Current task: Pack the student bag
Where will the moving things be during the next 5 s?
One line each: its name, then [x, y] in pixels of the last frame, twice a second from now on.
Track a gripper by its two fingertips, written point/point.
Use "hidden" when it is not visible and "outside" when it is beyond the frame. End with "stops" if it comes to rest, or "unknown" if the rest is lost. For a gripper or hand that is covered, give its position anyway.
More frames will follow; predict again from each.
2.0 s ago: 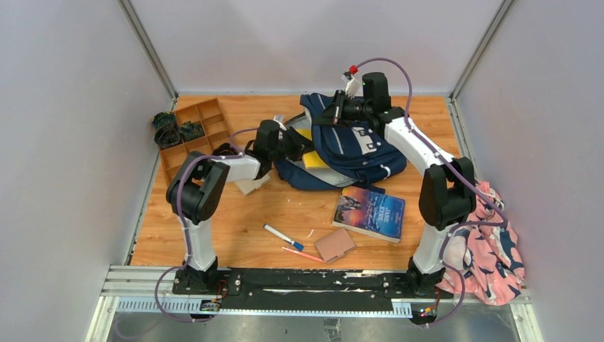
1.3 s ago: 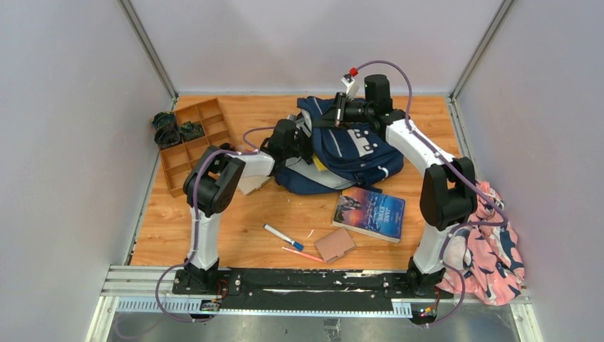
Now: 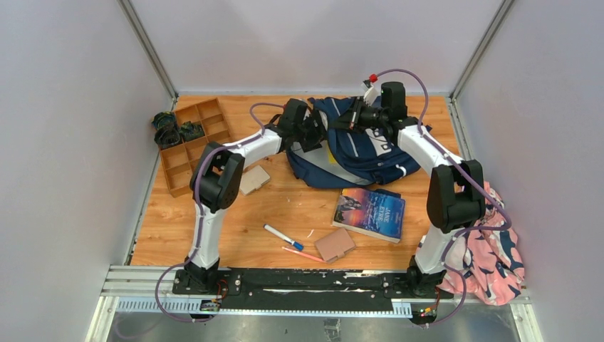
Jane Eyre book: [369, 214] [369, 214] [369, 214] [368, 214] [367, 211] [367, 210] [369, 213] [371, 216] [355, 207] [333, 189] [332, 188]
robot's left gripper: [322, 146]/[336, 137] [297, 145]/[316, 139] [301, 175]/[322, 176] [323, 208]/[342, 208] [334, 208]/[351, 207] [339, 207]/[340, 207] [346, 207]/[349, 206] [357, 201]/[360, 201] [337, 177]/[340, 177] [307, 162]/[310, 161] [306, 169]/[308, 167]
robot's right gripper: [330, 126]/[330, 126] [332, 131]/[333, 131] [379, 157]/[401, 164] [386, 213]/[407, 224] [391, 210]/[395, 213] [394, 210]/[394, 210] [394, 199]/[408, 209] [402, 177]/[416, 186] [395, 166]/[408, 174] [370, 175]/[381, 188] [355, 191]/[364, 204]

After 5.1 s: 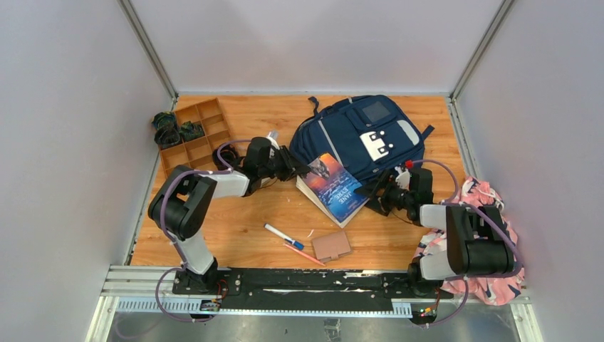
Jane Eyre book: [333, 189] [333, 187] [333, 172] [323, 174] [314, 182] [311, 186] [306, 180] [267, 168] [246, 167] [245, 167] [255, 166]
robot's left gripper: [307, 170]/[309, 168] [307, 170]/[309, 168] [292, 175]/[308, 170] [284, 177]/[297, 177] [278, 179]/[290, 179] [282, 180]/[289, 183] [283, 178]/[285, 180] [247, 160]/[252, 157] [226, 166]/[232, 162] [228, 167]/[233, 163] [237, 165]/[242, 161]
robot's right gripper: [355, 190]/[364, 203] [353, 189]/[353, 191] [355, 174]/[356, 176] [341, 175]/[342, 175] [335, 171]/[335, 171] [336, 175]/[335, 174] [331, 172]/[330, 172] [327, 142]/[342, 141] [303, 155]/[314, 150] [304, 157]/[311, 154] [314, 144]/[314, 144]

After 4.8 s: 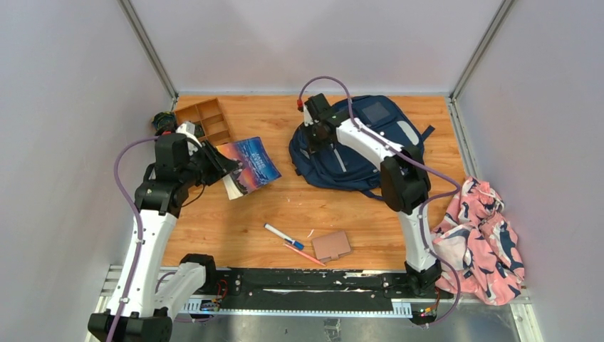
navy blue backpack: [357, 143] [338, 166] [336, 167] [337, 166] [340, 164] [343, 162] [349, 157] [362, 150] [367, 146] stops
Jane Eyre book: [248, 167] [267, 163] [306, 162] [328, 157] [340, 158] [340, 159] [342, 157] hidden hidden hidden hidden
robot's left gripper: [231, 167]/[237, 163] [249, 163]/[253, 159] [284, 164]/[287, 159] [312, 159]/[315, 154] [320, 164]/[330, 149] [309, 166]/[326, 152] [289, 157]/[310, 148] [276, 166]/[300, 161] [288, 160]/[311, 156] [306, 164]/[316, 162] [310, 162]/[311, 162]
robot's right gripper: [310, 152]/[310, 152] [316, 137]/[316, 137] [316, 144]/[316, 144] [317, 141]/[317, 141] [323, 140]/[323, 140] [331, 139]/[331, 139] [346, 135]/[346, 135] [328, 159]/[342, 157] [376, 170]/[393, 174] [384, 179]/[401, 184] [388, 173]/[405, 179]

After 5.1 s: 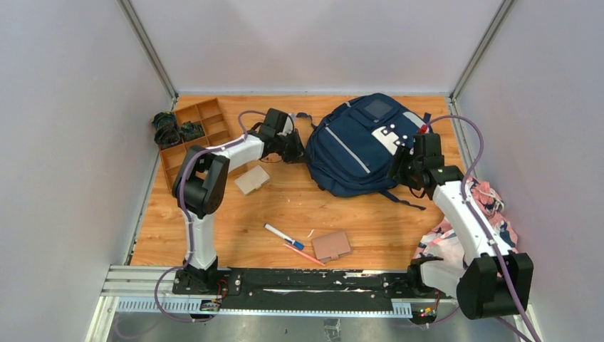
navy blue backpack: [365, 146] [364, 148] [363, 152] [359, 157] [358, 157] [358, 158] [356, 159] [354, 162] stops
robot's left gripper: [310, 161]/[311, 161] [310, 164]/[310, 164] [308, 174]/[308, 173] [304, 181]/[304, 181] [304, 181]/[304, 181] [304, 183]/[304, 183] stops
robot's right gripper: [387, 174]/[402, 180] [386, 173]/[400, 179] [387, 199]/[398, 203] [399, 191]/[404, 194] [399, 165]/[404, 169] [398, 168]/[400, 169] [394, 168]/[399, 171] [395, 168]/[395, 168] [388, 177]/[390, 178] stops

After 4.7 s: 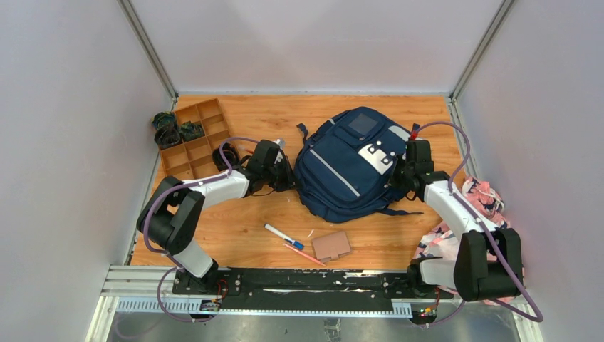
robot's left gripper: [302, 186]/[302, 186] [302, 187]/[302, 187] [305, 188]/[305, 188] [302, 170]/[303, 170] [300, 164]/[300, 164] [300, 165]/[301, 165] [301, 166]/[302, 166] stops
robot's right gripper: [389, 180]/[389, 180] [384, 182]/[391, 183] [384, 178]/[397, 181] [379, 170]/[391, 174] [375, 172]/[385, 175] [378, 182]/[383, 184] [381, 176]/[390, 180] [377, 177]/[385, 179] [381, 178]/[384, 178] [387, 179]/[388, 179] [371, 189]/[372, 189]

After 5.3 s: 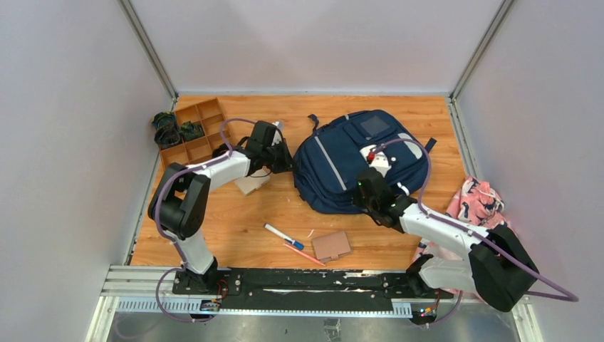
robot's left gripper: [298, 169]/[298, 169] [295, 175]/[295, 175] [293, 174]/[294, 173] [303, 160]/[316, 161] [337, 215]/[352, 219] [337, 204]/[348, 205] [337, 206]/[343, 206] [337, 207]/[337, 207] [334, 206]/[339, 207] [335, 212]/[344, 214] [337, 211]/[338, 211]
robot's right gripper: [353, 192]/[354, 192] [351, 195]/[352, 195] [326, 199]/[332, 198] [357, 180]/[374, 179] [377, 187]/[392, 192] [373, 192]/[387, 196] [371, 195]/[385, 200] [366, 197]/[378, 201] [357, 195]/[367, 201] stops

